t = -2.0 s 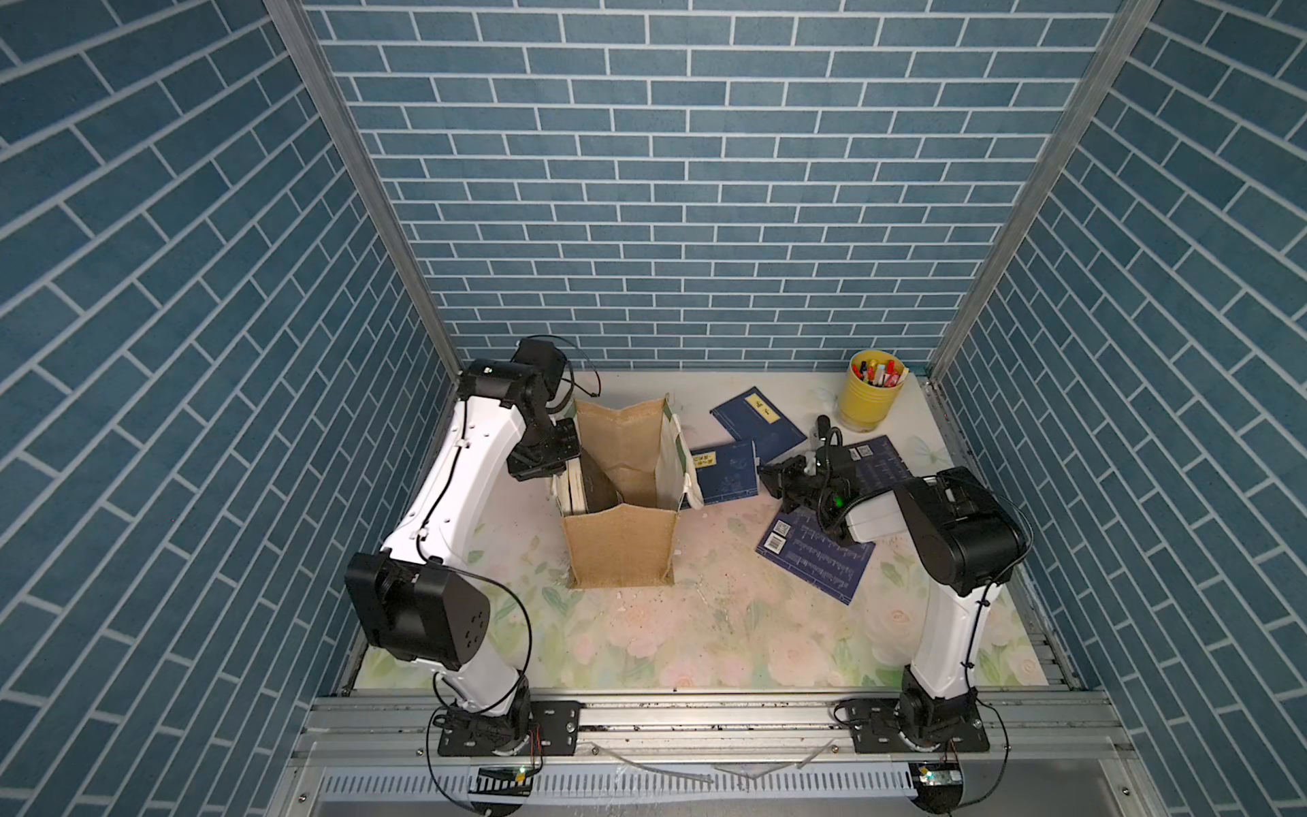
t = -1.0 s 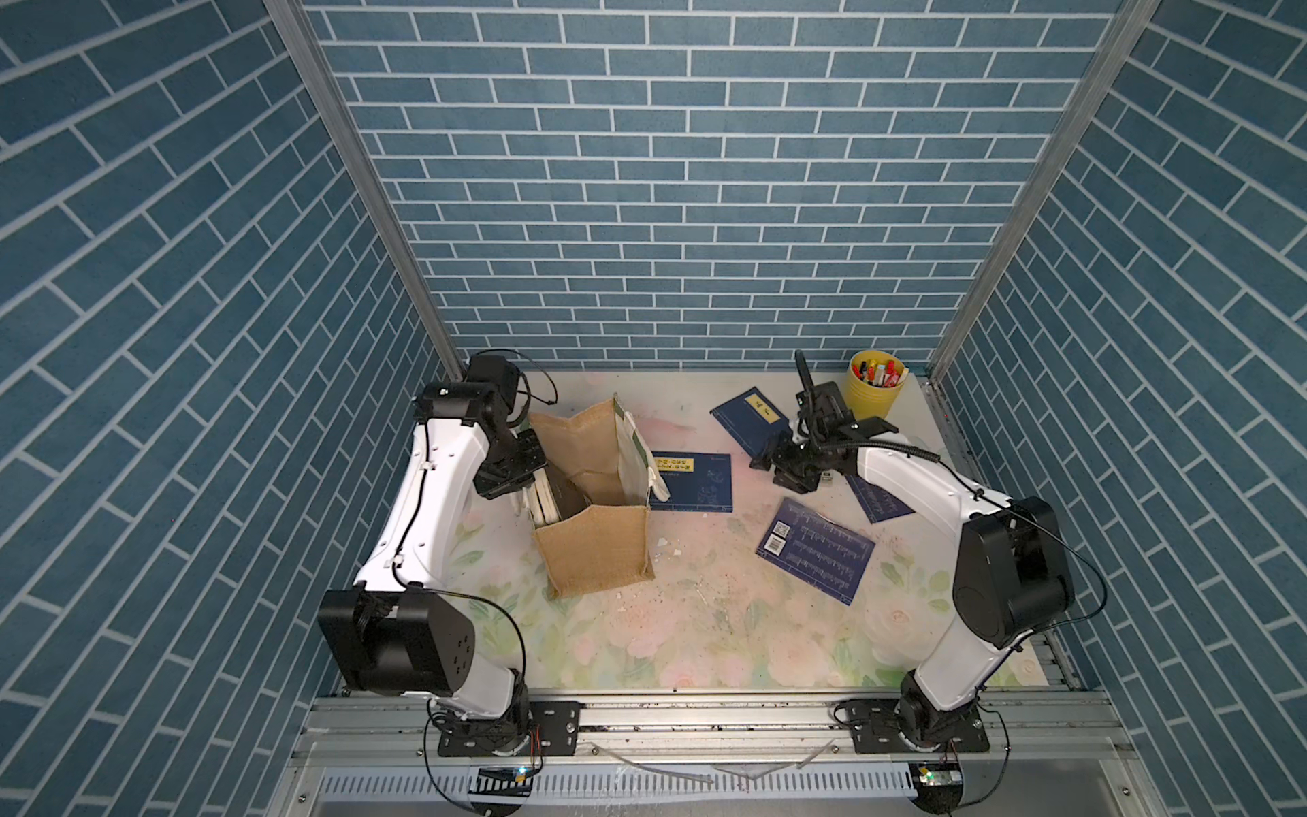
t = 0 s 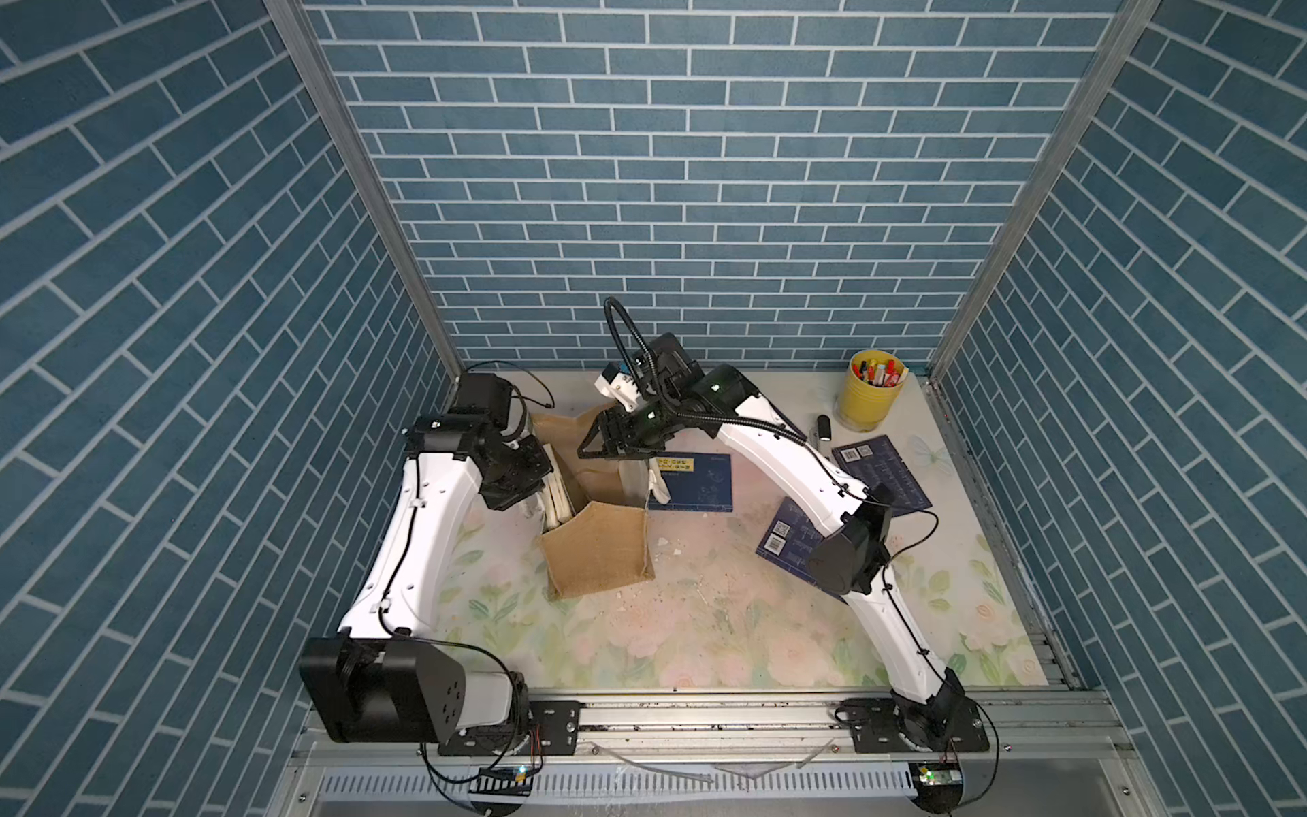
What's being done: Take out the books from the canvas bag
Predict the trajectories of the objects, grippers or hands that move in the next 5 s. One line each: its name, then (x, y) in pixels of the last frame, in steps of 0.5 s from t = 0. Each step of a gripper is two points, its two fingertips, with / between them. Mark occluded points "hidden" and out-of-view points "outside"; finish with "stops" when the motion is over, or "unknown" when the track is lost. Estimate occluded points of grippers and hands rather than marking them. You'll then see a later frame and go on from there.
black book with yellow title: (568, 507) (572, 507) (579, 503) (593, 493) (610, 482) (614, 482) (617, 481) (617, 480) (631, 439) (660, 386) (716, 362)
right gripper: (578, 451)/(602, 455) (562, 478)/(586, 480) (567, 476)/(589, 479) (586, 467)/(605, 472) (607, 452)/(626, 460) (604, 444)/(628, 455) (609, 434)/(631, 451) (621, 445)/(635, 464) (651, 409)/(661, 422) (698, 363)/(704, 375) (754, 355)/(758, 368)

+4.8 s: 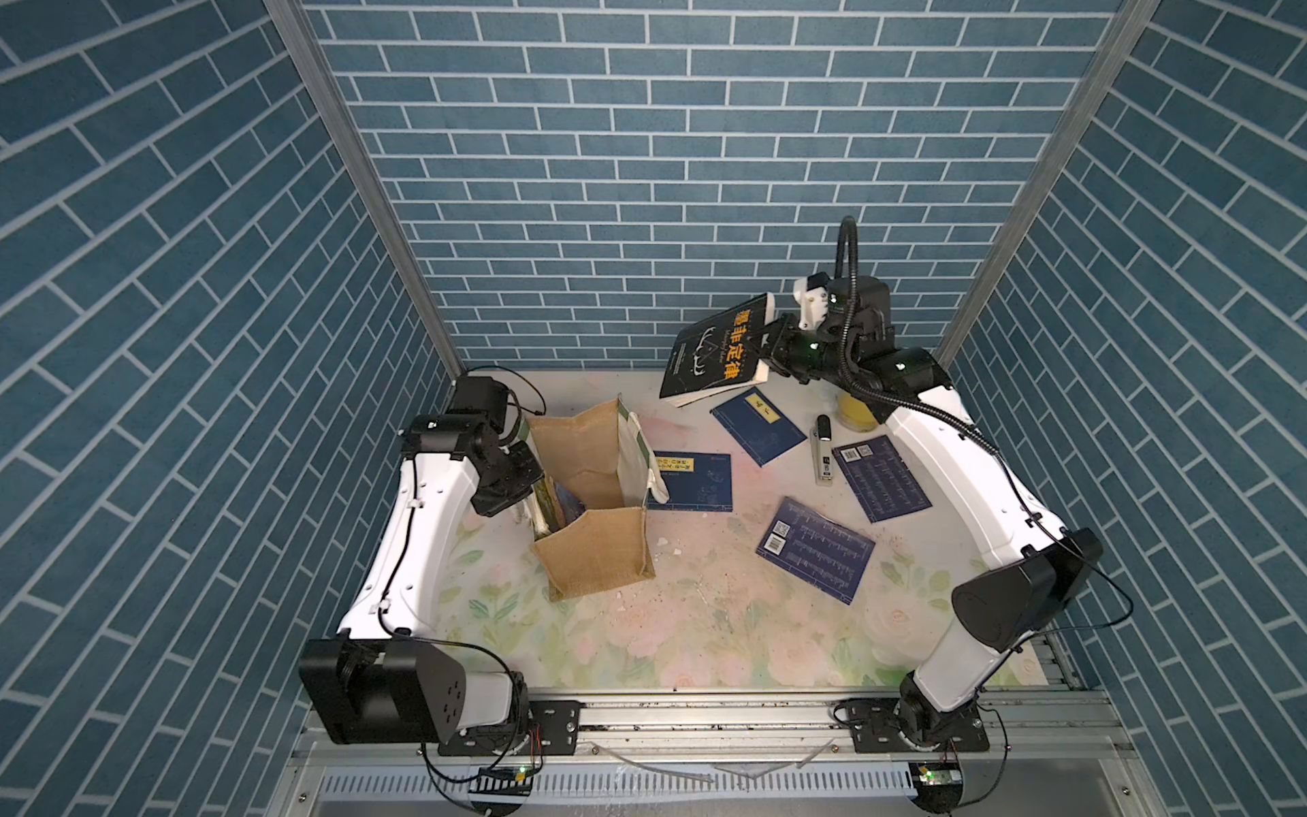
black book with yellow title: (719, 349) (711, 382) (675, 384) (664, 397) (665, 402) (666, 402) hidden hidden (666, 402) stops
Animal Farm book with landscape cover: (558, 513) (558, 513) (561, 509) (562, 509) (563, 509) (564, 507) (574, 504) (592, 498) (613, 492) stops
left gripper: (525, 496)/(533, 492) (527, 494)/(535, 490) (533, 489)/(541, 485) (535, 488)/(543, 484) (538, 489)/(546, 485) (539, 490)/(547, 486) (551, 489)/(558, 483) (566, 482)/(572, 476) (559, 487)/(565, 481) stops
right gripper: (762, 341)/(766, 355) (743, 376)/(747, 388) (708, 381)/(712, 391) (706, 394)/(712, 410) (677, 377)/(691, 394) (614, 405)/(636, 414) (575, 451)/(599, 456) (574, 462)/(594, 466) (600, 463)/(617, 469) (601, 464)/(623, 468) (600, 445)/(625, 452)

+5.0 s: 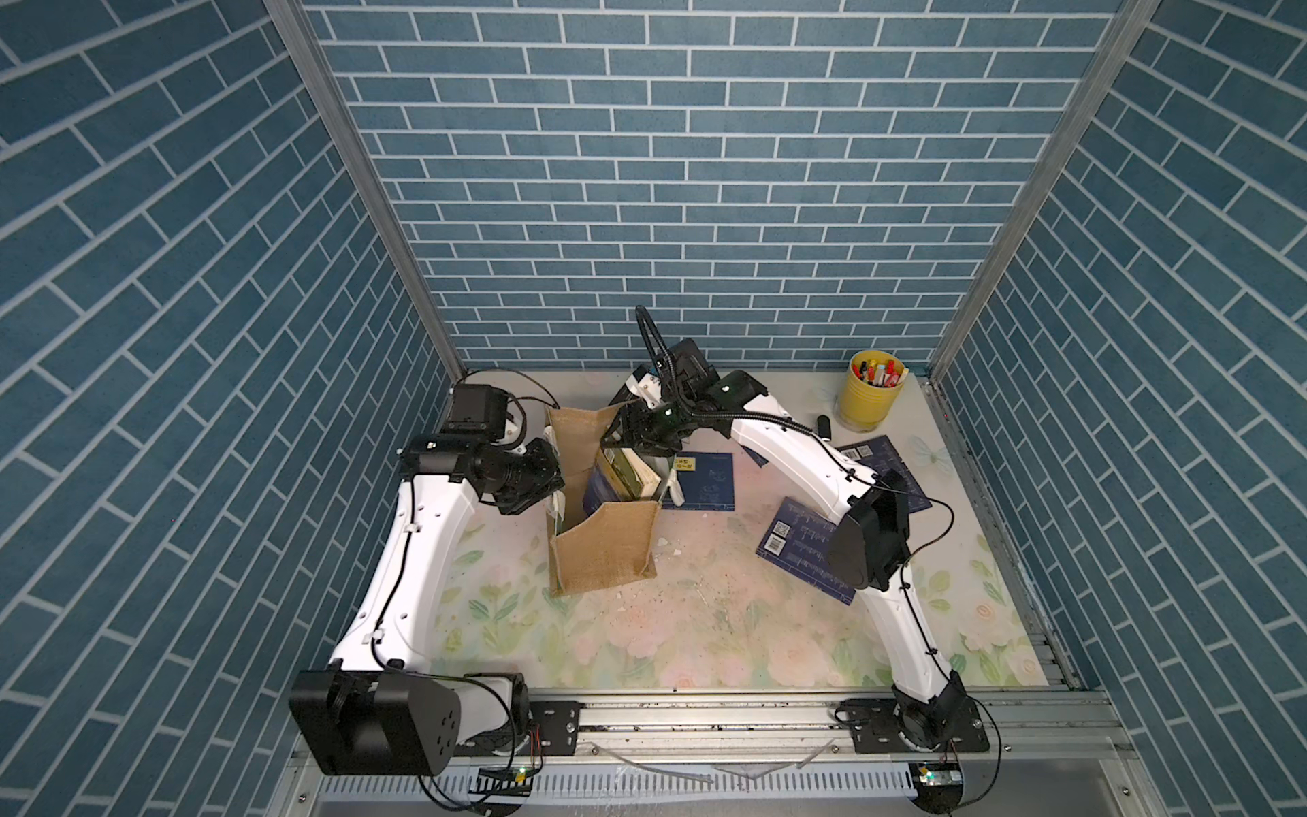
tan and green canvas bag: (604, 500) (604, 500) (603, 500) (598, 500) (596, 497) (586, 481) (577, 467) (560, 453) (563, 452) (587, 441) (577, 431)
Animal Farm book with landscape cover: (619, 484) (619, 484) (616, 472) (621, 435) (669, 374) (739, 439) (738, 525) (713, 549) (698, 566) stops
left gripper: (553, 490)/(562, 484) (553, 490)/(562, 484) (549, 491)/(558, 484) (539, 492)/(547, 486) (534, 487)/(542, 481) (522, 467)/(531, 461) (516, 451)/(524, 445) (498, 443)/(506, 437) (502, 443)/(510, 437) (534, 429)/(541, 423) (541, 411)/(547, 403)
right gripper: (600, 443)/(625, 451) (598, 447)/(623, 453) (617, 452)/(631, 460) (629, 413)/(639, 421) (682, 357)/(692, 367) (736, 415)/(746, 421) (712, 505)/(722, 509) (666, 547)/(676, 551) (653, 540)/(671, 550) (673, 491)/(687, 503) (693, 471)/(707, 486)

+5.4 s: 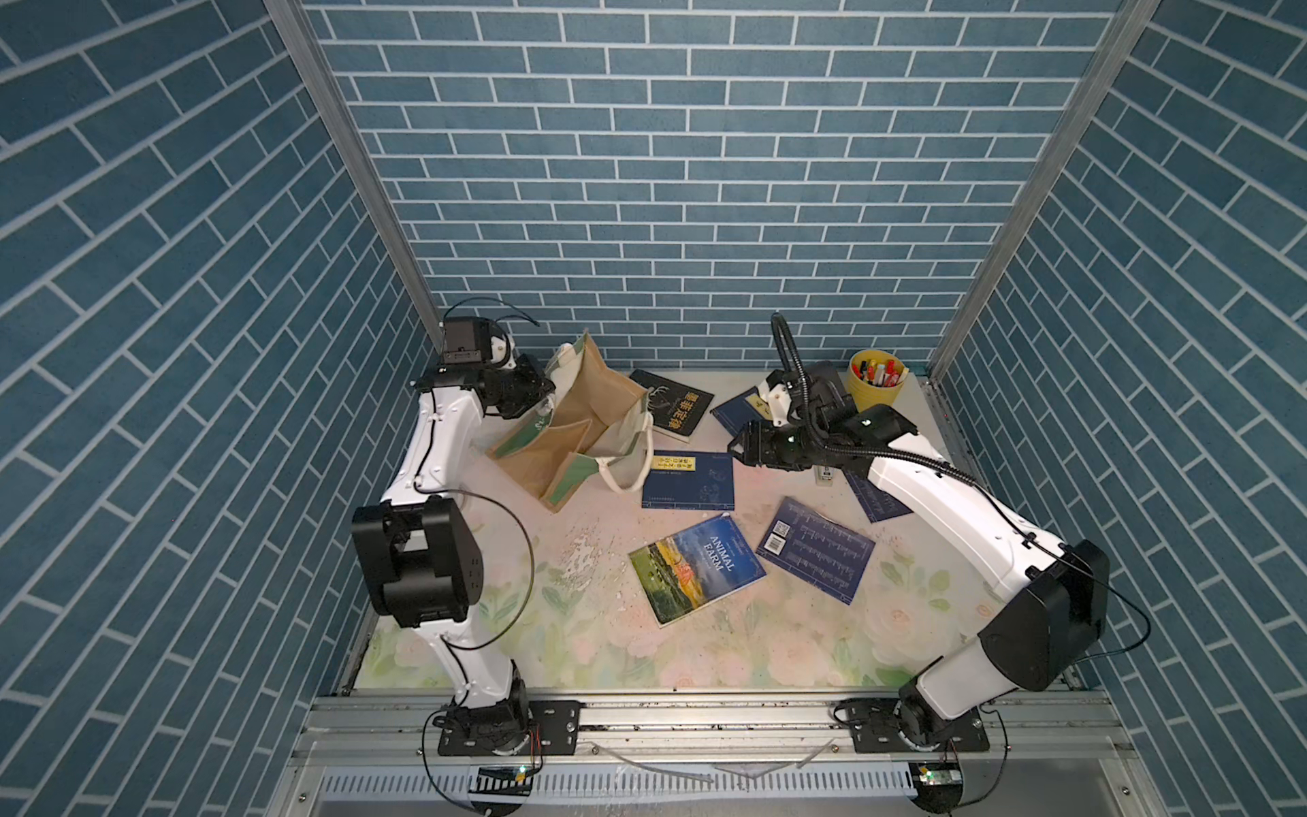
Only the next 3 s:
tan and green canvas bag: (572, 423) (555, 406) stops
left gripper: (547, 390)/(551, 382) (506, 353)/(509, 335) (511, 392)/(505, 366) (538, 449)/(548, 437) (547, 472)/(574, 472) (547, 496)/(574, 496) (545, 498)/(572, 498)
right gripper: (727, 445)/(741, 462) (739, 453)/(752, 472) (800, 452)/(804, 475) (852, 481)/(863, 495) (876, 496)/(898, 500) stops

